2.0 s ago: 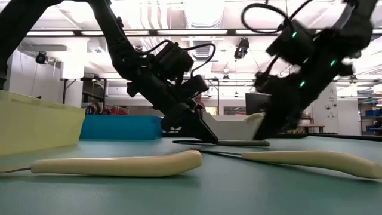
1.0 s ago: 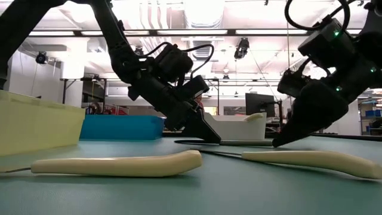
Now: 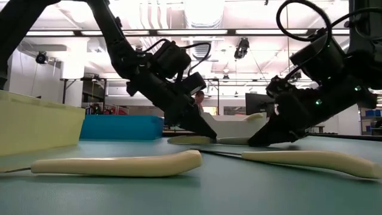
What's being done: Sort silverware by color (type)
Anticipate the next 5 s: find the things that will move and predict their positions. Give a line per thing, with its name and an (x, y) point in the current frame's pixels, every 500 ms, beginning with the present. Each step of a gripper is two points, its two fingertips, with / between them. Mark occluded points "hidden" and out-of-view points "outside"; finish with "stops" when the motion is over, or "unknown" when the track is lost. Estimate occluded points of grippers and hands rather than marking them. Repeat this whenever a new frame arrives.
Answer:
robot's left gripper: (215, 135)/(215, 135) (211, 99)/(212, 99) (183, 48)/(183, 47) (156, 8)/(156, 7) outside outside outside outside outside outside outside
robot's right gripper: (267, 177)/(267, 177) (258, 166)/(258, 166) (241, 134)/(242, 134) (217, 74)/(218, 75) (194, 14)/(194, 16) outside outside outside outside outside (172, 2)/(179, 8)

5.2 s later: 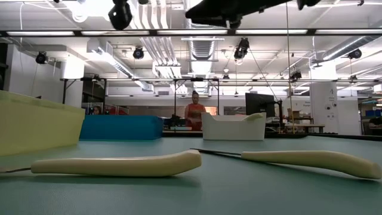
broad-bladed knife with cream handle: hidden hidden (21, 41) (29, 70) (25, 94) hidden hidden hidden (6, 90) hidden hidden
robot's left gripper: outside (74, 9)/(75, 7) (27, 54)/(29, 52) (14, 86)/(16, 85) outside outside outside outside (26, 96)/(27, 96) (34, 122)/(34, 122) (55, 125)/(55, 125)
robot's right gripper: (185, 17)/(190, 22) (196, 35)/(200, 37) (194, 29)/(198, 28) (197, 36)/(201, 33) stops

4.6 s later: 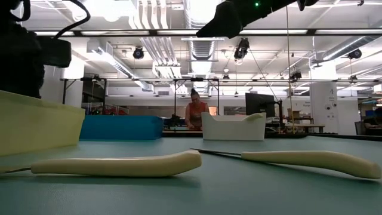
robot's left gripper: (40, 123)/(40, 123) (55, 127)/(55, 127) (52, 136)/(52, 136) (54, 136)/(54, 136) (56, 138)/(56, 138) (55, 139)/(55, 139) (51, 138)/(51, 138) (56, 136)/(56, 136) (52, 140)/(52, 140) (41, 136)/(41, 136) (56, 128)/(56, 128)
robot's right gripper: (197, 36)/(201, 34) (197, 37)/(201, 34) (197, 37)/(201, 34) (198, 40)/(202, 37) (198, 41)/(202, 38) (198, 41)/(202, 38) (198, 41)/(202, 38) (198, 41)/(202, 38) (198, 41)/(202, 38) (193, 38)/(196, 38) (145, 63)/(148, 66)

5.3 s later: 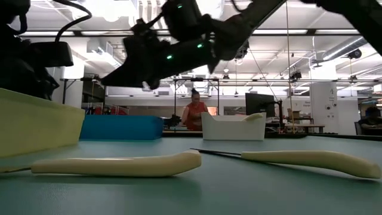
robot's left gripper: (58, 127)/(58, 127) (58, 130)/(58, 130) (53, 144)/(53, 144) (48, 144)/(48, 144) (43, 141)/(43, 141) (60, 99)/(60, 99) (97, 17)/(97, 17) outside outside (149, 2)/(149, 2) (149, 3)/(149, 3)
robot's right gripper: (106, 81)/(107, 81) (77, 90)/(78, 90) (77, 105)/(77, 105) (77, 107)/(78, 107) (77, 107)/(78, 107) (89, 95)/(90, 95) (156, 55)/(156, 56) (242, 27)/(242, 28) (286, 54)/(286, 55) (250, 72)/(264, 82) (257, 135)/(273, 138)

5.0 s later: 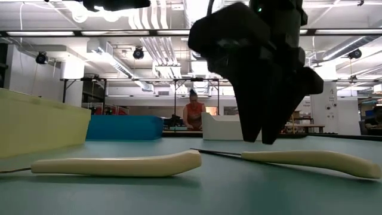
thin-bladed knife with cream handle: (300, 160) (300, 160) (298, 159) (287, 146) (264, 117) (246, 84) (250, 79) (258, 83) (259, 99) (255, 105) (251, 110)
robot's right gripper: (257, 135)/(273, 138) (252, 155)/(264, 156) (263, 186)/(269, 184) (264, 185)/(267, 184) (234, 114)/(237, 115) (227, 86)/(228, 86) (233, 75)/(234, 75) (248, 88)/(248, 88) (251, 104)/(251, 104) (247, 108)/(247, 108) (240, 115)/(241, 114)

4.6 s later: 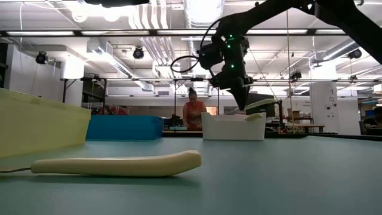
thin-bladed knife with cream handle: (254, 106) (251, 111) (248, 116) (247, 119) stops
robot's left gripper: outside outside outside outside (153, 2)/(153, 2) outside outside (229, 45)/(229, 45) (153, 103)/(152, 103) (165, 112)/(164, 112) (181, 72)/(181, 72)
robot's right gripper: (244, 109)/(244, 109) (241, 117)/(241, 117) (239, 119)/(240, 118) (237, 111)/(239, 110) (216, 68)/(218, 68) (226, 21)/(227, 26) (311, 38)/(306, 45) outside outside/(372, 75) (372, 71)/(361, 74) outside

